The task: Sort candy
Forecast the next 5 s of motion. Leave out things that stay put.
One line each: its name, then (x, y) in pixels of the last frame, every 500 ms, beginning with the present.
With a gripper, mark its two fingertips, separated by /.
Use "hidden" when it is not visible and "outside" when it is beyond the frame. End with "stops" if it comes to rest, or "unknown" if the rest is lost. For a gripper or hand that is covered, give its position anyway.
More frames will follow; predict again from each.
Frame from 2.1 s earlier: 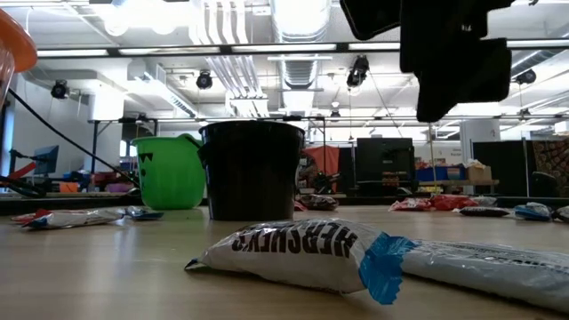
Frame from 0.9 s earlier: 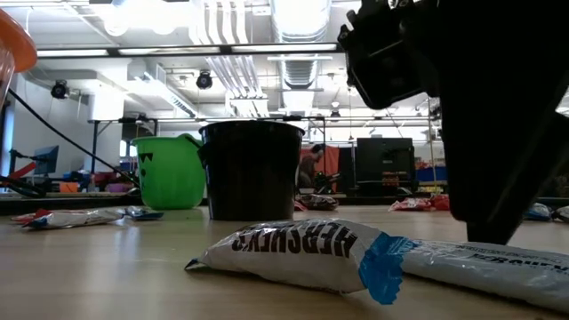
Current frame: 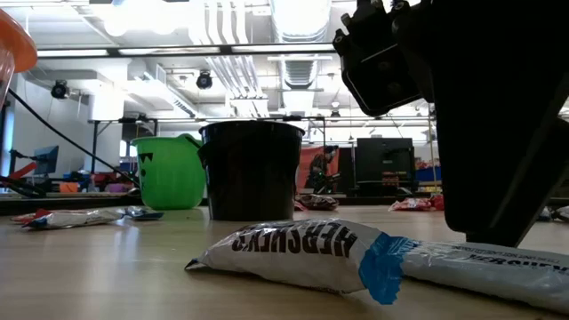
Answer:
white Hershey's candy bar: (491, 269) (491, 269) (491, 269) (489, 264) (485, 253) (480, 240) (435, 174) (316, 50) (256, 7) (233, 1) hidden
robot's right gripper: (468, 223)/(485, 258) (480, 255)/(496, 281) (492, 303)/outside outside outside (508, 293)/(509, 294) (450, 209)/(450, 210) (304, 60)/(305, 61) (242, 8)/(242, 9) outside outside

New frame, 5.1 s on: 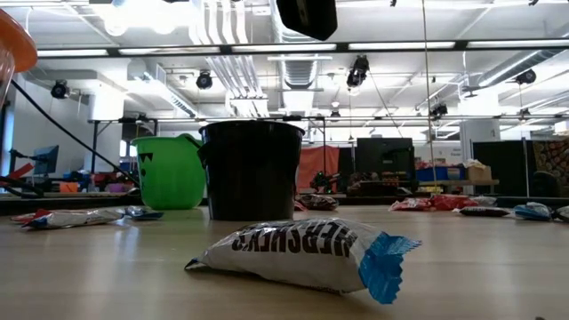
white Hershey's candy bar: hidden hidden hidden hidden hidden hidden hidden (201, 11) (203, 33) (205, 55) (201, 77)
robot's left gripper: outside outside outside outside outside outside outside outside (197, 25)/(197, 25) (198, 48)/(198, 48) (197, 74)/(197, 74)
robot's right gripper: outside outside outside outside outside outside outside outside outside outside/(252, 19) (241, 11)/(256, 33)

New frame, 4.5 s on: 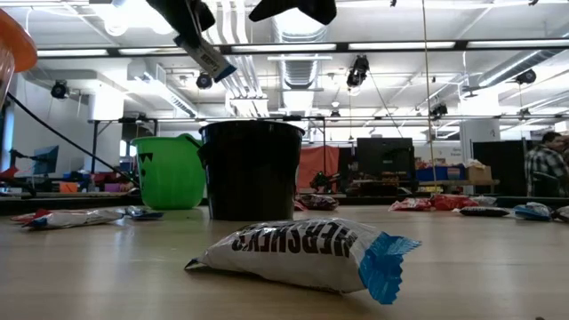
white Hershey's candy bar: (205, 55) (201, 77) (196, 97) (184, 107) (175, 109) hidden hidden hidden hidden hidden hidden
robot's left gripper: (198, 48)/(198, 48) (197, 74)/(197, 74) (190, 90)/(190, 90) (178, 99)/(178, 99) (169, 102)/(169, 101) (169, 102)/(170, 101) (169, 102)/(170, 101) (173, 100)/(174, 97) (181, 91)/(181, 90) (186, 80)/(186, 80) (183, 62)/(183, 62)
robot's right gripper: outside/(252, 19) (241, 11)/(256, 33) (260, 38)/(272, 53) (271, 49)/(280, 61) (271, 50)/(280, 62) (270, 50)/(280, 62) (270, 50)/(280, 62) (270, 49)/(281, 62) (273, 49)/(283, 62) (279, 33)/(290, 51) (284, 17)/(298, 41)

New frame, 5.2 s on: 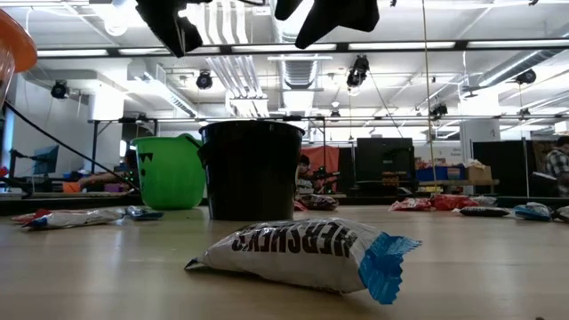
white Hershey's candy bar: (304, 257) (304, 257) (304, 257) (304, 257) (304, 257) (304, 257) (302, 255) (297, 251) (298, 197) (246, 41) (237, 44)
robot's left gripper: (178, 54)/(178, 54) (161, 34)/(161, 34) (159, 29)/(159, 29) (172, 21)/(172, 21) (187, 13)/(187, 13) (186, 13)/(186, 13) (185, 13)/(185, 13) (185, 13)/(185, 13) (176, 18)/(176, 18) (175, 19)/(175, 19) (185, 37)/(183, 34)
robot's right gripper: (285, 20)/(301, 46) (281, 18)/(302, 48) (266, 6)/(299, 53) (308, 91)/(340, 136) (327, 143)/(355, 179) (285, 185)/(323, 212) (286, 282)/(324, 284) (304, 282)/(307, 282) (291, 204)/(292, 205) (244, 50)/(245, 51) (237, 46)/(238, 47)

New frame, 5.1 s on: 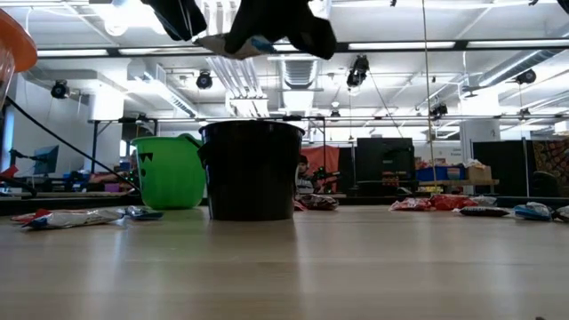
white Hershey's candy bar: (236, 44) (239, 41) (243, 37) (244, 31) (240, 26) (237, 20) (239, 18) (240, 18) (240, 20) (234, 33) (223, 58)
robot's left gripper: (186, 39)/(184, 35) (192, 45)/(186, 35) (217, 34)/(212, 20) (229, 32)/(224, 17) (230, 31)/(225, 13) (231, 30)/(225, 12) (235, 23)/(231, 12) (233, 19)/(232, 17) (233, 18)/(233, 16) (231, 31)/(230, 30) (221, 61)/(220, 60)
robot's right gripper: (237, 54)/(237, 55) (238, 74)/(238, 75) (245, 45)/(246, 45) (246, 41)/(246, 42) (242, 28)/(242, 29) (238, 24)/(238, 24) (239, 25)/(240, 26) (240, 26)/(240, 26) (236, 21)/(243, 33) (235, 16)/(247, 38) (259, 31)/(270, 50)

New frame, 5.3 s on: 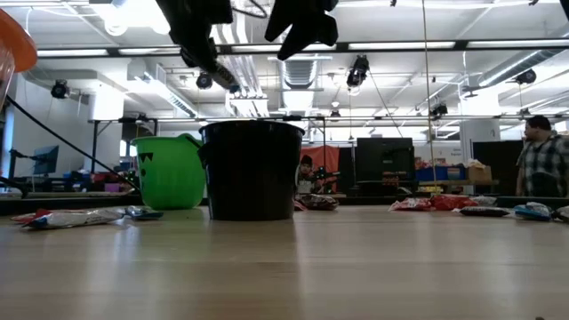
white Hershey's candy bar: (216, 73) (200, 92) (186, 106) (179, 110) (176, 110) hidden hidden hidden hidden hidden hidden
robot's left gripper: (213, 75)/(213, 74) (203, 93)/(203, 93) (178, 106)/(178, 106) (174, 107)/(174, 107) (166, 110)/(168, 108) (172, 106)/(175, 101) (192, 86)/(192, 86) (182, 84)/(182, 84) stops
robot's right gripper: (271, 41)/(281, 59) (286, 60)/(294, 72) (288, 64)/(295, 75) (288, 65)/(295, 75) (287, 65)/(295, 75) (296, 71)/(305, 80) (316, 92)/(332, 97) (352, 121)/(371, 120) (398, 139)/(414, 133) (430, 126)/(449, 126) (460, 154)/(478, 154)

